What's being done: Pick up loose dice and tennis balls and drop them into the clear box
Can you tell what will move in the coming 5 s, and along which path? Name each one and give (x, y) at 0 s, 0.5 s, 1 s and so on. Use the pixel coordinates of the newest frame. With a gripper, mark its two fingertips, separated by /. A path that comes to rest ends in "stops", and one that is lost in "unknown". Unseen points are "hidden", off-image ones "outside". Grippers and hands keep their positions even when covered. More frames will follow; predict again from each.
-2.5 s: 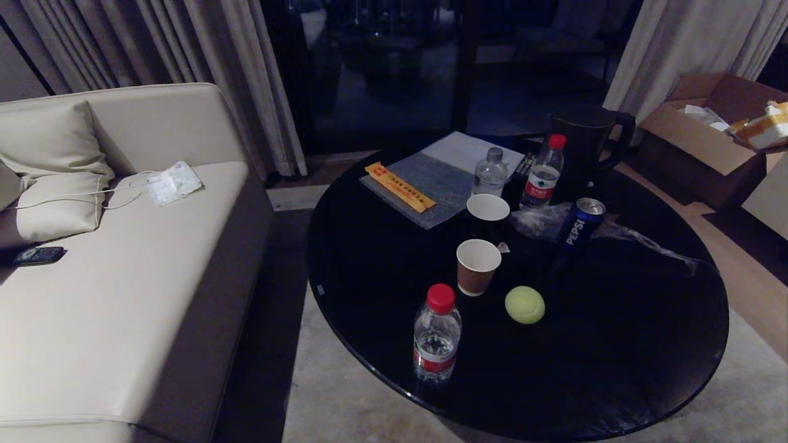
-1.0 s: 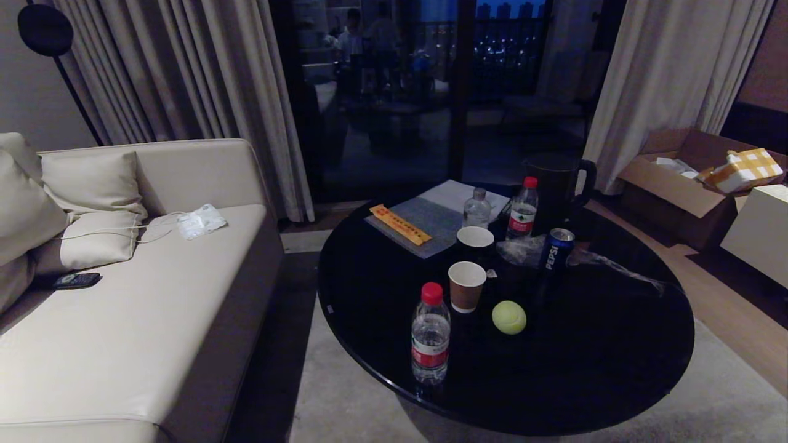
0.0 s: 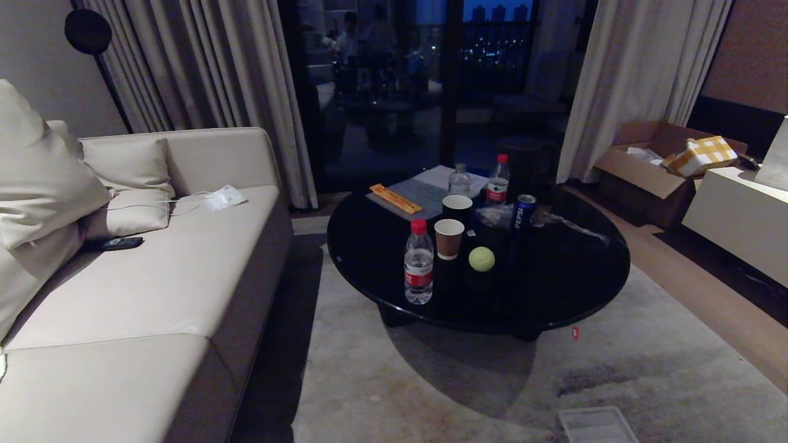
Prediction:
yellow-green tennis ball: (481, 258) (471, 238) (463, 220) (460, 213) (437, 212) (378, 214) (327, 217) (297, 209) (289, 187) (279, 164) (267, 139)

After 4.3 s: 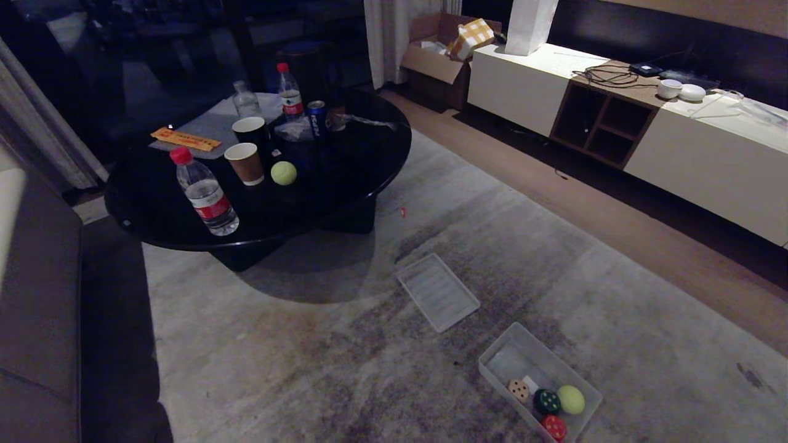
yellow-green tennis ball: (283, 172) (272, 148) (256, 122) (234, 90) (205, 54) (167, 13) hidden hidden hidden hidden hidden
robot's right gripper: outside outside outside outside outside outside outside outside outside outside (655, 320)/(690, 326)

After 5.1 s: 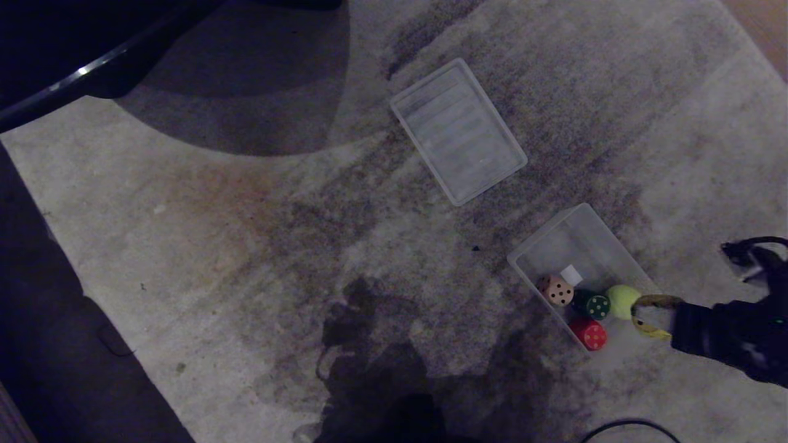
yellow die: (658, 316) (608, 286) (576, 251) (571, 235) (570, 235) (570, 235) (570, 235) (570, 235) (568, 237) (558, 245) (548, 259)
robot's right gripper: (637, 314)/(670, 320) (573, 273)/(598, 279) (562, 273)/(598, 279) (587, 291)/(623, 297) (675, 348)/(676, 348) outside outside outside stops

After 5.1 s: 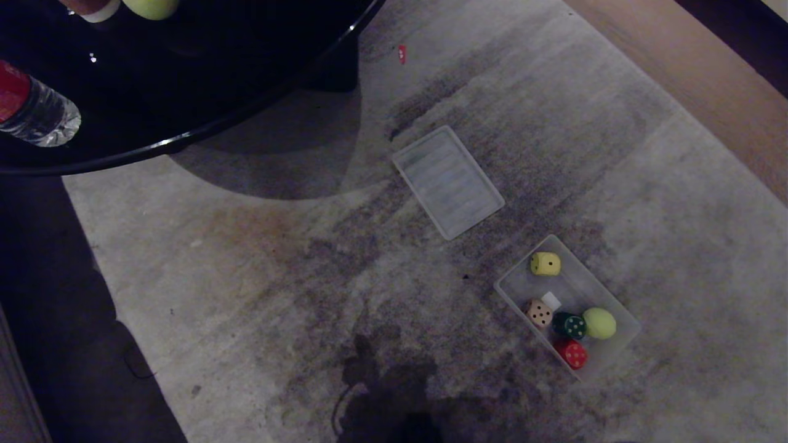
yellow die: (545, 263) (536, 278) (529, 293) (525, 309) (520, 326) (519, 343) (517, 361) (515, 379) (518, 386) (570, 412) hidden
yellow-green tennis ball: (149, 0) (192, 37) (224, 78) (247, 109) (266, 139) (278, 162) (287, 185) (296, 207) (304, 213) (369, 205) (454, 203)

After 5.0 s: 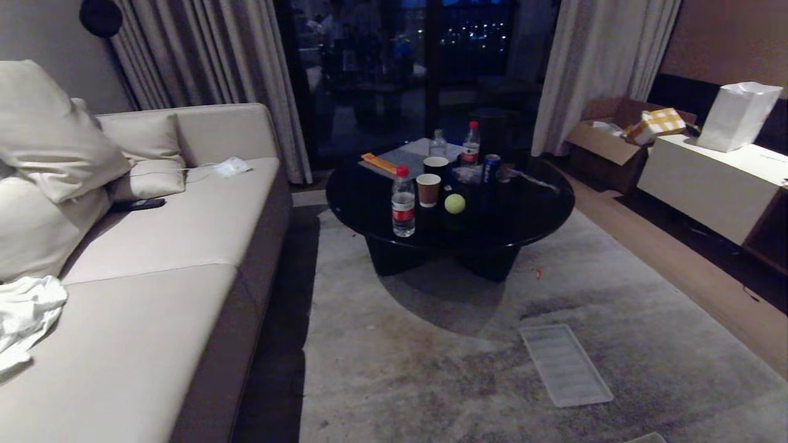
yellow-green tennis ball: (454, 203) (518, 210) (527, 218) (540, 234) (538, 242) (502, 236) (468, 237) (475, 257) (485, 286) (498, 321) (508, 350)

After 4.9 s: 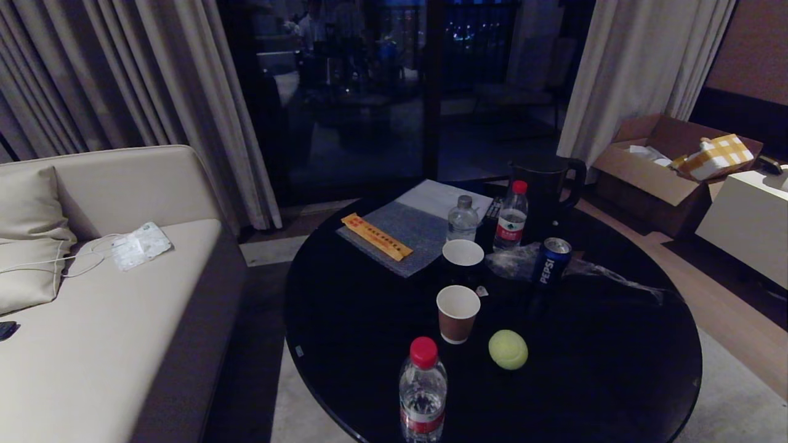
robot's right gripper: outside outside outside (698, 352)/(699, 352) (576, 325)/(577, 324) (523, 326)/(552, 319) (498, 339)/(537, 329) (488, 347)/(531, 335) (485, 352)/(530, 339) (491, 353)/(518, 345) (513, 344)/(541, 336)

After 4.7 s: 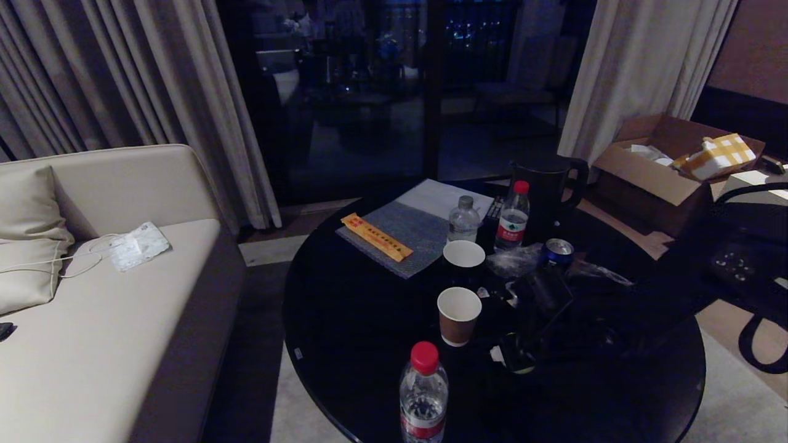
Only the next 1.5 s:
robot's right gripper: (497, 354)/(523, 346) (547, 340)/(578, 331) (695, 405)/(739, 395) outside

